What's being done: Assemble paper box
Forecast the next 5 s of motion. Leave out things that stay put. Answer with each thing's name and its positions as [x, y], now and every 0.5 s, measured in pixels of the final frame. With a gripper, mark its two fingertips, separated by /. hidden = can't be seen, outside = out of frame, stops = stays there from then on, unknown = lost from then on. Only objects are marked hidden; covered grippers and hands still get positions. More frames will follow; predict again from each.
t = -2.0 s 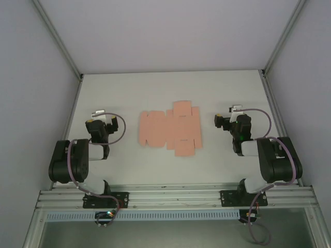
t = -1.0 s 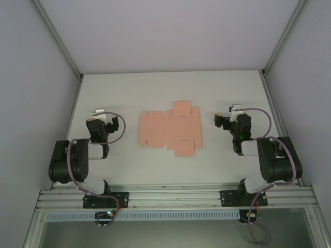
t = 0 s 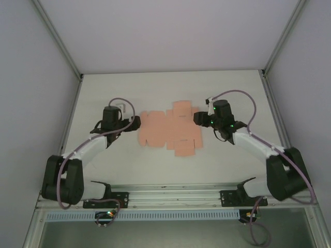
salmon-pink paper box: [171, 129] [171, 128] [171, 128] [171, 127] [166, 113] [166, 110] [166, 110] [166, 117] [163, 134] [162, 143] [162, 144]
robot's left gripper: [121, 120]/[137, 118] [130, 127]/[145, 124] [140, 126]/[149, 124] [147, 120]/[147, 120] [144, 107]/[144, 107] [139, 106]/[139, 106] [138, 107]/[138, 107] [116, 124]/[131, 119] [132, 126]/[145, 123] [144, 117]/[155, 114] [148, 113]/[154, 111]
robot's right gripper: [196, 114]/[204, 114] [190, 125]/[194, 125] [189, 124]/[193, 125] [187, 124]/[194, 125] [196, 117]/[208, 118] [193, 118]/[199, 118] [194, 117]/[195, 116] [192, 122]/[192, 122] [186, 127]/[186, 127] [183, 124]/[183, 124] [180, 124]/[180, 124]

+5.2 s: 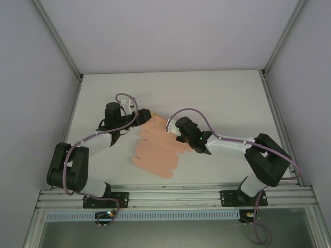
robot's left gripper: [148, 114]/[153, 112] [147, 105]/[153, 104] [154, 114]/[159, 113] [162, 117]/[165, 116] [163, 116]/[166, 115] [130, 123]/[144, 120] [129, 131]/[137, 127] [145, 127]/[147, 126] [148, 128]/[148, 128] [149, 133]/[149, 133] [159, 133]/[160, 134]
robot's right gripper: [180, 124]/[180, 124] [179, 122]/[179, 122] [178, 120]/[178, 120] [179, 123]/[179, 123] [180, 122]/[180, 122] [182, 118]/[182, 118] [183, 120]/[183, 120] [184, 119]/[184, 119] [186, 116]/[186, 116] [184, 122]/[184, 122] [183, 121]/[183, 121]

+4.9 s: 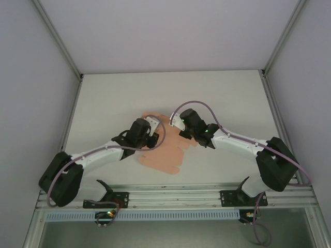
salmon-pink paper box: [165, 142] [165, 140] [167, 135] [171, 130] [171, 129] [172, 129] [174, 129] [175, 129] [177, 129] [177, 130] [175, 132]
robot's left gripper: [158, 133]/[158, 133] [161, 132]/[169, 137] [139, 123]/[155, 128] [118, 124]/[133, 119] [121, 115]/[135, 109] [138, 118]/[148, 116] [144, 119]/[153, 119] [144, 119]/[154, 119] [153, 115]/[161, 115] [157, 116]/[164, 117] [153, 125]/[160, 127]
robot's right gripper: [183, 121]/[183, 121] [182, 121]/[182, 121] [186, 115]/[186, 115] [181, 111]/[181, 111] [179, 111]/[179, 111] [180, 112]/[180, 112] [181, 112]/[181, 112] [182, 109]/[182, 109] [186, 110]/[186, 110] [185, 110]/[185, 110] [182, 113]/[182, 113]

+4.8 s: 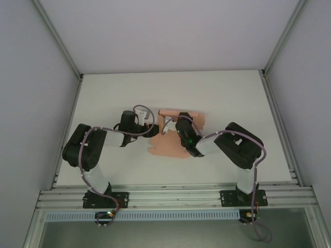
salmon-pink paper box: [175, 132] [175, 133] [174, 133] [175, 134] [174, 136] [173, 139] [173, 139] [173, 139] [172, 138] [172, 137] [165, 137]
robot's left gripper: [153, 125]/[160, 126] [155, 123]/[163, 126] [157, 122]/[160, 123] [160, 120]/[163, 121] [160, 120]/[161, 120] [163, 122]/[163, 122] [166, 123]/[166, 123] [165, 122]/[166, 123] [166, 118]/[167, 118] [162, 119]/[163, 119] [151, 116]/[152, 116]
robot's right gripper: [183, 112]/[183, 112] [181, 113]/[181, 113] [180, 115]/[180, 115] [182, 118]/[182, 118] [180, 121]/[181, 118] [180, 121]/[190, 110] [170, 120]/[178, 113] [169, 120]/[174, 117] [169, 119]/[174, 116] [171, 119]/[180, 113] [186, 118]/[203, 111]

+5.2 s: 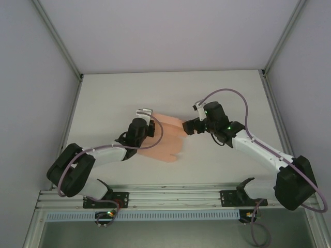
robot's right gripper: [186, 122]/[203, 115] [177, 120]/[192, 114] [180, 119]/[197, 116] [194, 127]/[212, 125] [184, 124]/[200, 120] [174, 124]/[189, 119] [182, 127]/[198, 121] [201, 124]/[217, 121] [182, 127]/[190, 122] [172, 129]/[179, 124] [175, 131]/[181, 125]

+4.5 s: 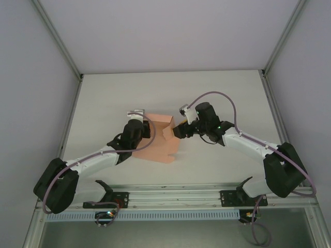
salmon-pink paper box: [157, 137] [157, 137] [159, 137] [162, 132] [164, 132] [166, 132] [166, 131] [163, 130] [160, 128] [157, 126] [159, 143]
robot's left gripper: [146, 119]/[146, 119] [146, 120]/[147, 120] [147, 120]/[147, 120] [146, 120]/[147, 120] [150, 118]/[151, 118] [150, 121]/[151, 121] [151, 120]/[152, 120] [148, 119]/[148, 119] [148, 118]/[149, 118] [153, 109]/[153, 109] [163, 127]/[164, 128]
robot's right gripper: [172, 129]/[179, 124] [175, 131]/[181, 125] [171, 130]/[176, 125] [173, 117]/[176, 116] [180, 113]/[181, 113] [178, 115]/[181, 115] [180, 114]/[180, 113] [180, 114]/[181, 114] [166, 116]/[182, 111] [182, 119]/[199, 114] [212, 130]/[231, 132]

